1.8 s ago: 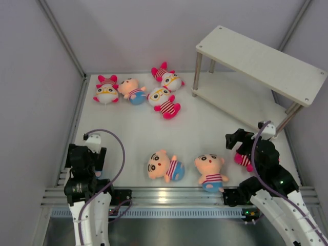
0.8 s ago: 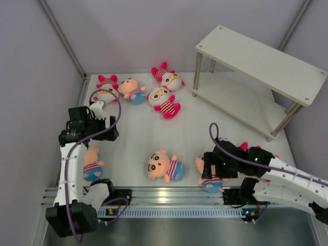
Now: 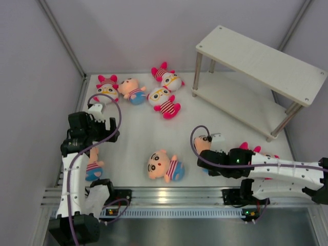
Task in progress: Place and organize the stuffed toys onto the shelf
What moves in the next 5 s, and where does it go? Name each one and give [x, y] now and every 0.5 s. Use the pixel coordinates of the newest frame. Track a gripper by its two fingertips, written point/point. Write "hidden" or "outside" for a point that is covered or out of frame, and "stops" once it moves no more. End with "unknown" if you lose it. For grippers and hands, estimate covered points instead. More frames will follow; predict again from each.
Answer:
boy plush doll with blue shorts: [207, 153] [267, 78] [300, 53] [308, 61] [309, 66] [309, 69] stops
boy plush doll with blue shorts: [166, 166] [166, 166] [166, 166] [166, 166] [166, 166] [166, 166] [166, 166] [166, 166] [166, 166] [167, 166] [153, 138]
robot's left gripper: [101, 131]/[119, 132] [102, 130]/[119, 132] [106, 131]/[123, 134] [106, 131]/[123, 134] [107, 131]/[124, 134] [107, 131]/[124, 134] [107, 131]/[124, 134] [93, 126]/[112, 129] [89, 138]/[108, 142] [90, 141]/[108, 145] [91, 141]/[109, 145]
robot's right gripper: [210, 167]/[211, 167] [238, 68]/[239, 68] [310, 78]/[311, 78] [299, 82]/[303, 83] [298, 87]/[305, 88] [293, 81]/[313, 85] [284, 70]/[309, 74] [182, 125]/[190, 109] [180, 174]/[174, 157] [181, 178]/[173, 167] [165, 156]/[165, 155]

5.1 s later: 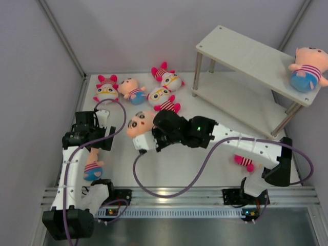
boy plush doll with blue shorts: [148, 128] [232, 55] [256, 53] [268, 54] stops
boy plush doll with blue shorts: [89, 162] [89, 162] [89, 162] [89, 162] [89, 162] [89, 162] [89, 162] [90, 161] [94, 128] [126, 129] [129, 127]
robot's left gripper: [91, 141]/[109, 145] [92, 141]/[111, 146] [93, 142]/[111, 148] [93, 144]/[111, 149] [85, 142]/[104, 148] [67, 155]/[86, 159] [77, 158]/[89, 160] [83, 159]/[83, 159] [83, 129]/[83, 129] [121, 127]/[121, 127] [123, 127]/[123, 127]
robot's right gripper: [158, 134]/[157, 134] [229, 64]/[230, 64] [260, 66]/[260, 66] [256, 67]/[268, 59] [252, 66]/[275, 51] [201, 105]/[211, 84] [178, 118]/[186, 97] [170, 132]/[175, 112] [156, 143]/[157, 121] [139, 155]/[132, 137] [134, 151]/[128, 138]

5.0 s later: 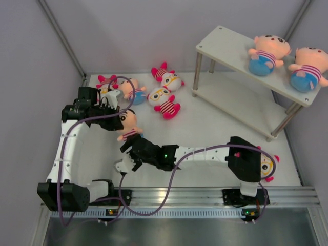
boy plush doll with blue shorts: [269, 54] [269, 54] [269, 54] [269, 54] [269, 54] [270, 55] [275, 58] stops
boy plush doll with blue shorts: [129, 127] [129, 126] [137, 127] [170, 94] [221, 20] [237, 38] [249, 41] [252, 43] stops
robot's left gripper: [123, 127]/[123, 127] [123, 127]/[123, 127] [116, 125]/[126, 130] [96, 121]/[111, 127] [101, 124]/[114, 130] [104, 126]/[117, 132] [105, 126]/[118, 132] [105, 126]/[118, 132] [106, 127]/[118, 133] [126, 98]/[135, 106] [133, 94]/[137, 98]
robot's right gripper: [134, 149]/[128, 138] [131, 136]/[131, 136] [139, 136]/[139, 135] [158, 97]/[158, 97] [213, 26]/[214, 25] [228, 42]/[229, 41] [243, 46]/[243, 46] [244, 49]/[246, 48] [239, 57]/[257, 40] [240, 61]/[260, 42] [241, 63]/[263, 45]

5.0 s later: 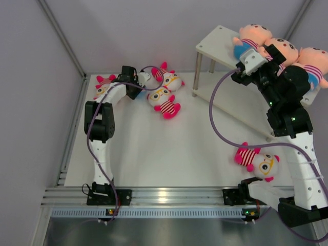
boy plush doll with blue shorts: [133, 88] [135, 84] [149, 73] [150, 92] [151, 93] [151, 93] [148, 97] [147, 95] [173, 59] [209, 24] [218, 31]
robot's left gripper: [133, 94]/[136, 97] [136, 90]/[136, 90] [137, 84]/[137, 84] [138, 96]/[138, 96] [139, 98]/[139, 98] [140, 100]/[140, 100] [140, 100]/[140, 100] [133, 92]/[140, 103] [113, 86]/[130, 99] [115, 93]/[131, 106] [117, 94]/[133, 106]
robot's right gripper: [241, 63]/[262, 45] [236, 67]/[256, 48] [186, 87]/[195, 62] [145, 108]/[150, 86] [143, 109]/[148, 90] [149, 105]/[153, 87] [147, 103]/[148, 96] [150, 97]/[150, 96] [173, 45]/[174, 44] [212, 30]/[212, 29] [214, 41]/[220, 35]

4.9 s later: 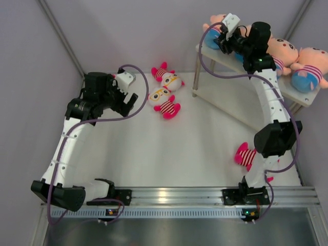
pink and white plush with glasses: [164, 103] [164, 103] [164, 103] [164, 103] [167, 104] [172, 105] [192, 108] [236, 107] [260, 107] [267, 107] [271, 110]
robot's left gripper: [117, 94]/[133, 106] [117, 95]/[133, 107] [117, 110]/[132, 121] [109, 130]/[125, 137] [106, 130]/[123, 135] [107, 131]/[123, 136] [107, 129]/[123, 134] [106, 128]/[123, 133] [108, 128]/[125, 134] stops
robot's right gripper: [214, 40]/[219, 35] [214, 41]/[227, 26] [211, 41]/[228, 17] [174, 121]/[172, 105] [172, 117]/[168, 104] [172, 112]/[171, 111] [192, 119]/[192, 119] [234, 118]/[234, 117] [257, 119]/[257, 119] [261, 118]/[262, 116] [264, 120]/[266, 118]

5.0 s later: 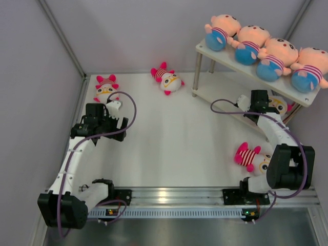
pink and white plush with glasses: [258, 161] [258, 161] [258, 161] [258, 161] [257, 163] [241, 158] [198, 136] [185, 141] [182, 141] [185, 136] [228, 99]
robot's right gripper: [265, 120]/[267, 118] [262, 122]/[270, 112] [241, 124]/[252, 108] [227, 138]/[247, 139] [234, 147]/[251, 157] [237, 153]/[238, 153] [189, 144]/[189, 144] [178, 155]/[180, 150] [177, 158]/[179, 148] [181, 148]/[181, 148] [225, 107]/[225, 106]

